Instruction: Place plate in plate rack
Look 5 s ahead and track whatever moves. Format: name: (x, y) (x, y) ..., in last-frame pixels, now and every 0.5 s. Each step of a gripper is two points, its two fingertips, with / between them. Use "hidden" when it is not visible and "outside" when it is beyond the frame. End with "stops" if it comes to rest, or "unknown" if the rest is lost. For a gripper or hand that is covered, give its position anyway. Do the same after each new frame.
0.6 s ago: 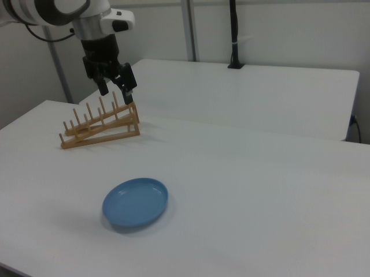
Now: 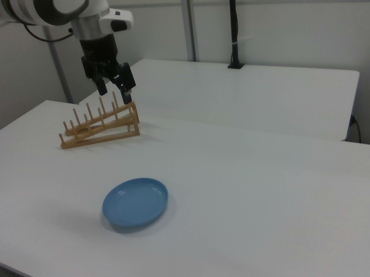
blue plate: (135, 203) (135, 203) (135, 203) (135, 203) (135, 202) (135, 200) (134, 189) (128, 150) (122, 111) (121, 88) (122, 70)
gripper: (126, 102)/(104, 95) (127, 102)/(104, 95) (138, 111)/(106, 110) (169, 164)/(138, 161) (176, 210)/(149, 202) (171, 215)/(152, 206) (162, 207)/(159, 205) (159, 174)/(158, 173) (145, 106)/(143, 106) (129, 74)/(129, 74) (124, 63)/(123, 63)

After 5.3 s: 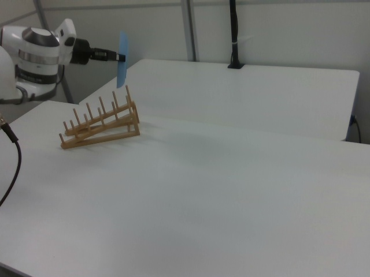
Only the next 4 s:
blue plate: (123, 60) (120, 66) (119, 72) (120, 79) (122, 87) (124, 92) stops
gripper: (123, 58)/(123, 58) (121, 67)/(120, 67) (120, 73)/(120, 73) (123, 79)/(122, 79) (127, 79)/(119, 79) (120, 72)/(109, 66) (96, 69)/(87, 60) (65, 85)/(51, 80) (78, 100)/(57, 95)

